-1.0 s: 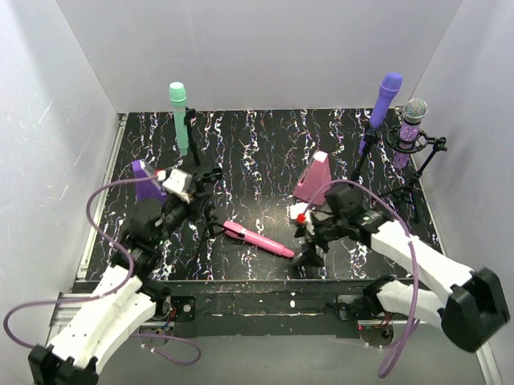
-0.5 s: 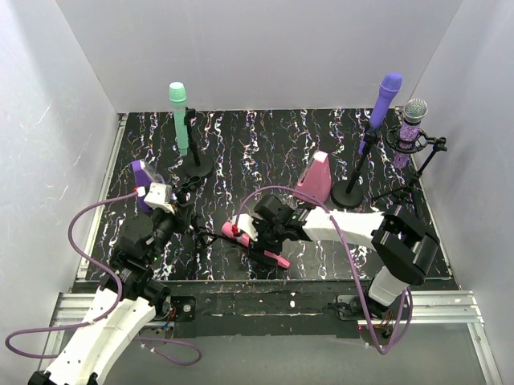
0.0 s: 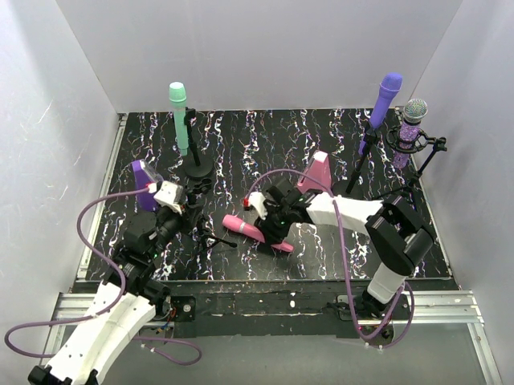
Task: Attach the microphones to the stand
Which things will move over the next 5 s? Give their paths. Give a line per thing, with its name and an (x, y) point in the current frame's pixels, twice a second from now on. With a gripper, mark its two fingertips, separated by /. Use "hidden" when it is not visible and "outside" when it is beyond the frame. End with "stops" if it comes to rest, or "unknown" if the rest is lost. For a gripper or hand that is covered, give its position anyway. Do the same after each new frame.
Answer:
pink microphone: (257, 233) (268, 214) (276, 195) (293, 167) (292, 168) (297, 174) (297, 179) (292, 182) (290, 180) (290, 181) (282, 168)
small black tripod microphone stand: (204, 222) (214, 217) (223, 212) (236, 207) (249, 199) (242, 215) stops
robot's left gripper: (200, 204)/(203, 205) (210, 204)/(212, 205) (227, 198)/(229, 199) (247, 184)/(248, 186) (261, 175)/(262, 176) (247, 189)/(252, 195) (222, 186)/(243, 205) (236, 175)/(249, 184) (288, 182)/(301, 195) (292, 172)/(304, 179) (290, 167)/(298, 172)
robot's right gripper: (267, 243)/(270, 236) (277, 237)/(283, 225) (286, 220)/(290, 214) (301, 188)/(304, 181) (299, 193)/(303, 185) (304, 199)/(307, 191) (305, 202)/(307, 194) (300, 208)/(300, 200) (298, 205)/(298, 198) (298, 208)/(297, 201) (302, 220)/(301, 195)

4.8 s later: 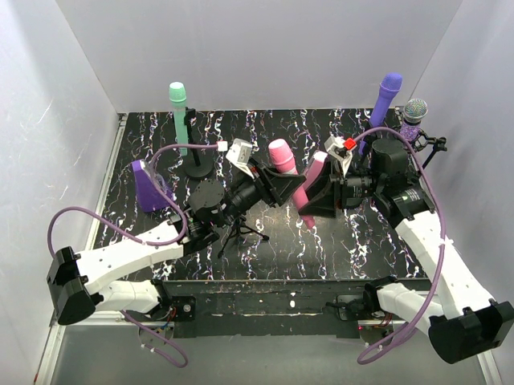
pink microphone: (291, 181) (268, 149) (264, 141) (261, 140) (260, 144) (260, 149) (263, 152) stops
robot's left gripper: (296, 171)/(303, 174) (274, 142)/(284, 149) (271, 138)/(280, 146) (264, 132)/(274, 139) (263, 137)/(272, 144) (262, 143)/(271, 150) (266, 150)/(274, 157) (266, 151)/(274, 158) (255, 156)/(279, 173) (201, 159)/(230, 175) (165, 178)/(199, 183)
robot's right gripper: (298, 211)/(297, 198) (309, 235)/(310, 209) (310, 251)/(311, 224) (311, 250)/(311, 223) (311, 249)/(312, 222) (311, 250)/(312, 223) (311, 250)/(312, 223) (311, 249)/(313, 222) (312, 248)/(313, 221) (323, 230)/(332, 202) (387, 168)/(429, 157)

